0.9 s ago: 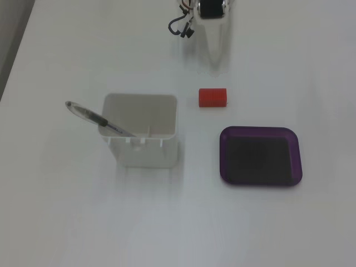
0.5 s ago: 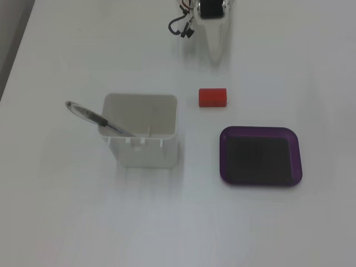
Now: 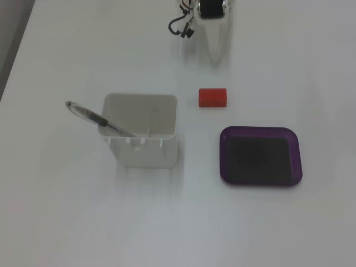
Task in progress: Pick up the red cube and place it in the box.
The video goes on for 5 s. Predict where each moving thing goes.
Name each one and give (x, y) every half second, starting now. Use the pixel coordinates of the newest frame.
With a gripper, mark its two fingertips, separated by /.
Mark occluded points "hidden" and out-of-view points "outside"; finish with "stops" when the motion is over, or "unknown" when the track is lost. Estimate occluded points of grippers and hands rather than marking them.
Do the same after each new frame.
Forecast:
red block: (212, 97) (212, 97) (212, 97) (212, 97) (212, 97) (212, 97) (215, 94) (232, 90) (284, 78) (293, 109) (274, 132)
gripper: (213, 54)/(213, 54) (214, 51)/(215, 52) (217, 63)/(220, 79) (216, 85)/(218, 106) (198, 91)/(197, 112) (205, 90)/(205, 111) (208, 90)/(209, 98) (218, 83)/(219, 87) (282, 61)/(284, 63) (306, 105)/(308, 108) (262, 126)/(263, 129)

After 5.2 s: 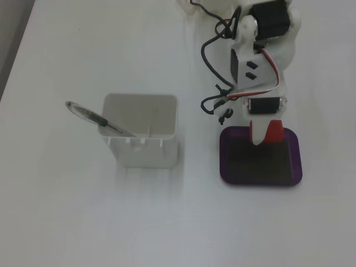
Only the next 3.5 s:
red block: (266, 131) (266, 136) (266, 141) (265, 144) stops
gripper: (258, 126)/(259, 130) (255, 127)/(255, 131) (252, 130)/(252, 134) (261, 131)/(264, 149) (264, 99)/(276, 124) (242, 42)/(251, 67) (217, 39)/(220, 63) (203, 38)/(201, 61)

